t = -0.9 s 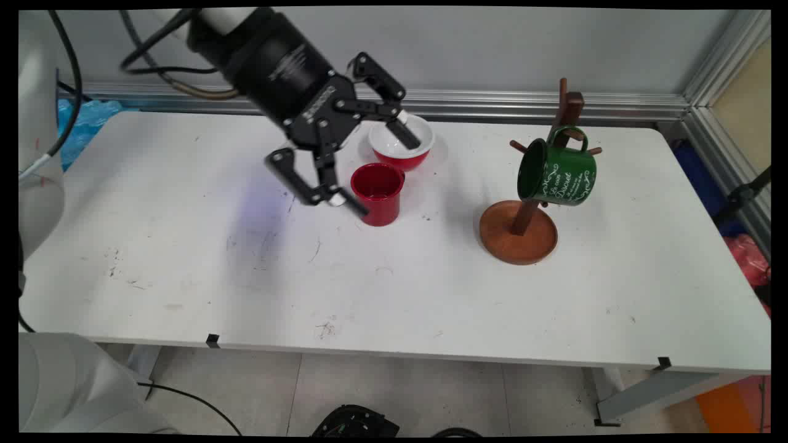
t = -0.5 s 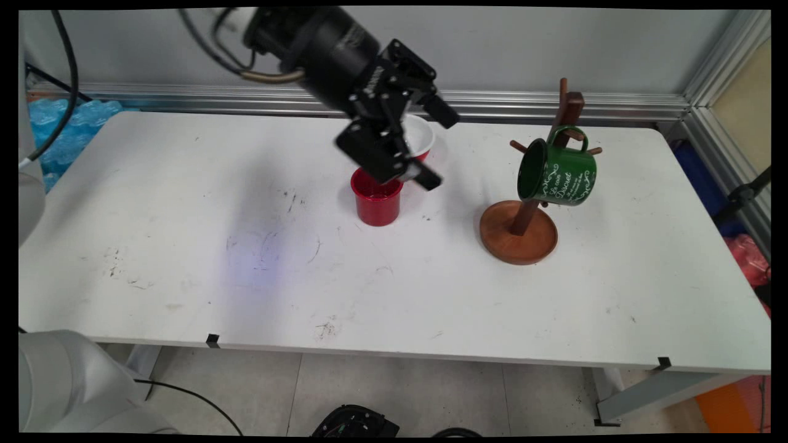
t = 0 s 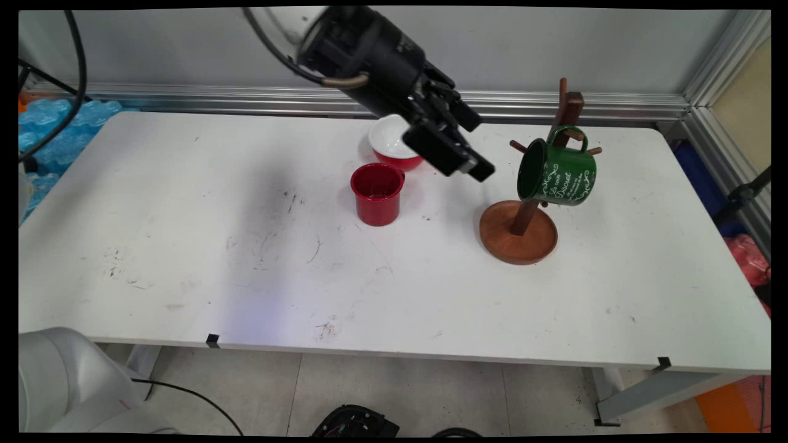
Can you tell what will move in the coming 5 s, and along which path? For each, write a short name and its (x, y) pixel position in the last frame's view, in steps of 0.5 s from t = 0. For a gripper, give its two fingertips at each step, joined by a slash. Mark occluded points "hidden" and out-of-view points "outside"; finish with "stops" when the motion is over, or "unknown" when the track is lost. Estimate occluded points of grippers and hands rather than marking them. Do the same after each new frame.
green mug with white lettering: (557, 170) (557, 170) (557, 170) (557, 170) (557, 170) (556, 171) (556, 173) (554, 178) (575, 166) (589, 159) (561, 157)
black two-finger gripper: (490, 172)/(478, 124) (525, 186)/(505, 148) (566, 192)/(543, 158) (584, 196)/(562, 161) (590, 197)/(568, 164) (581, 196)/(566, 173) (571, 195)/(564, 183) (568, 200)/(564, 194) (590, 190)/(586, 183) (602, 184)/(599, 178) (572, 186)/(569, 179)

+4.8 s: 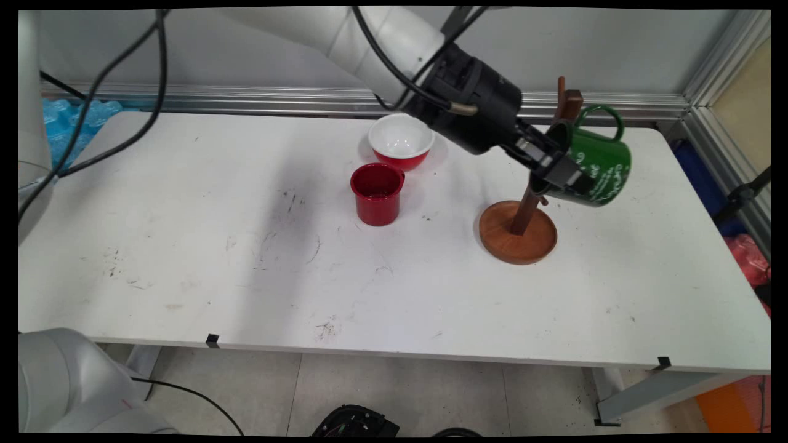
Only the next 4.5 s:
green mug with white lettering: (581, 160) (532, 153) (485, 162) (439, 173) (395, 186) (369, 211) (353, 236) (349, 258) (354, 267) (361, 273)
black two-finger gripper: (593, 187)/(590, 181) (539, 184)/(537, 177) (491, 192)/(489, 185) (443, 200)/(442, 193) (398, 211)/(398, 204) (375, 237)/(375, 230) (365, 261)/(364, 254) (367, 280)/(363, 275) (376, 285)/(372, 280) (384, 288)/(380, 283)

